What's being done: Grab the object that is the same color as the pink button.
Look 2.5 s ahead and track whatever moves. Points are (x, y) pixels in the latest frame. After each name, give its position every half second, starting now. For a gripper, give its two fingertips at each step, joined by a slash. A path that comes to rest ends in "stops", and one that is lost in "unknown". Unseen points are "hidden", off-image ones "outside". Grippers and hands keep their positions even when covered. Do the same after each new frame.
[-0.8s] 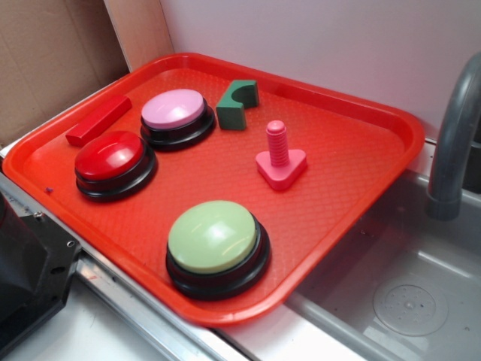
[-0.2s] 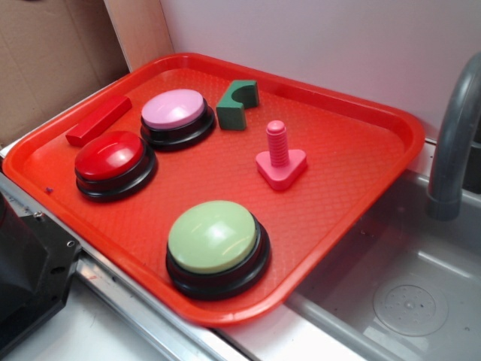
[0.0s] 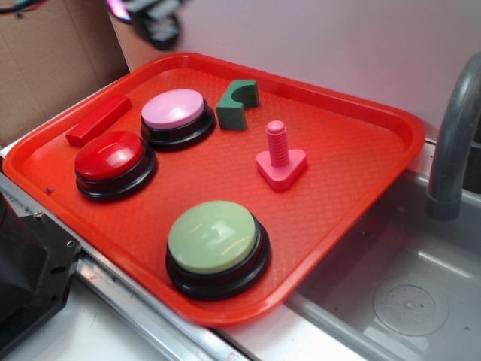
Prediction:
pink toy bolt: (280, 159) (280, 159) (280, 159) (281, 158) (266, 137) (219, 70)
robot's right gripper: (134, 24)/(164, 42) (256, 91)/(282, 117) (281, 137)/(301, 169) (280, 151)/(296, 177) (274, 151)/(286, 168) (226, 71)/(244, 83)

